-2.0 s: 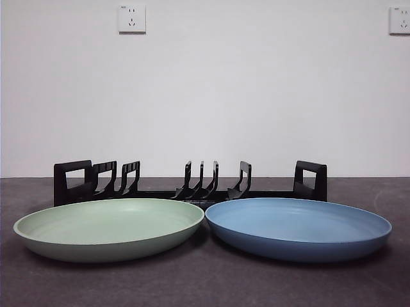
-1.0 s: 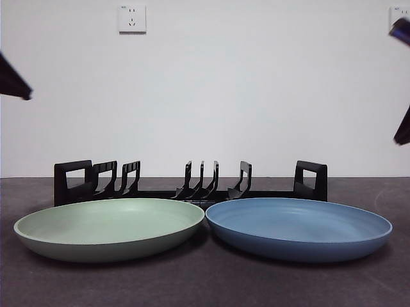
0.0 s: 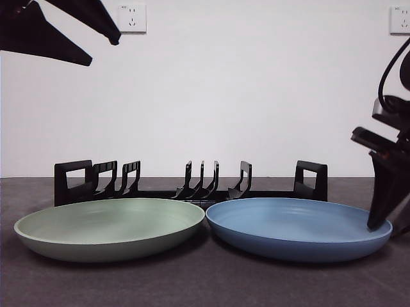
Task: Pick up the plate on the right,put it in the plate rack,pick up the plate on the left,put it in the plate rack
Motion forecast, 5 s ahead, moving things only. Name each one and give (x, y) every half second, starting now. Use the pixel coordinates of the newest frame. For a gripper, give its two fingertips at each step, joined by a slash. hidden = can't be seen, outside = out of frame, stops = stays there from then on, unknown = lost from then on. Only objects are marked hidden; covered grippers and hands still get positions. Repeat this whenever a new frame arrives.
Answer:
blue plate: (299, 230) (306, 203) (294, 142) (271, 121) (268, 116) (262, 108) (251, 90) (222, 35) (163, 33) (132, 68) (119, 109)
left gripper: (117, 40)/(90, 62) (144, 37)/(121, 48) (171, 74)/(164, 53) (177, 141)/(186, 99) (187, 149)/(186, 117) (200, 142)/(198, 125) (218, 114)/(215, 102) outside (149, 6)/(141, 3) (133, 38)/(125, 36) (124, 80)/(116, 78)
right gripper: (372, 228)/(391, 236) (376, 202)/(383, 205) (370, 139)/(377, 142) (354, 119)/(362, 123) (354, 118)/(362, 122) (347, 94)/(360, 102) (325, 27)/(353, 44) outside outside outside outside

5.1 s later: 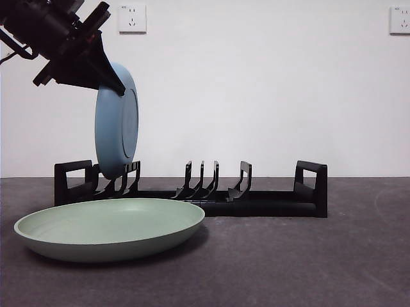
blue plate: (117, 121) (121, 140) (121, 143) stops
green plate: (110, 230) (110, 230) (110, 230) (110, 230) (110, 230) (110, 230) (114, 229) (119, 228) (157, 148) (194, 120) (204, 119)
left gripper: (123, 92)/(115, 90) (131, 118)/(123, 116) (132, 124)/(110, 133) outside outside outside outside outside outside outside (170, 144)/(178, 108)
right gripper: outside outside outside (227, 109)/(257, 133) (192, 195)/(220, 207) (193, 216)/(214, 228) (201, 218)/(214, 226) (210, 218)/(216, 222) (240, 146)/(244, 149) (271, 120)/(275, 123) (282, 119)/(286, 122)

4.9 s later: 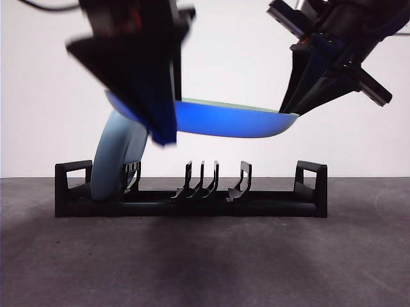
green plate: (202, 116) (213, 129) (219, 127) (254, 87) (235, 92) (230, 131) (239, 147) stops
left gripper: (166, 143)/(176, 102) (185, 145)/(187, 130) (197, 140)/(198, 127) (262, 71)/(255, 66) (246, 71)/(238, 69) (241, 112)/(233, 111) (234, 78)/(222, 82) outside outside outside outside
right gripper: (279, 118)/(284, 122) (290, 119)/(296, 122) (297, 59)/(312, 75) outside outside outside outside outside outside outside outside

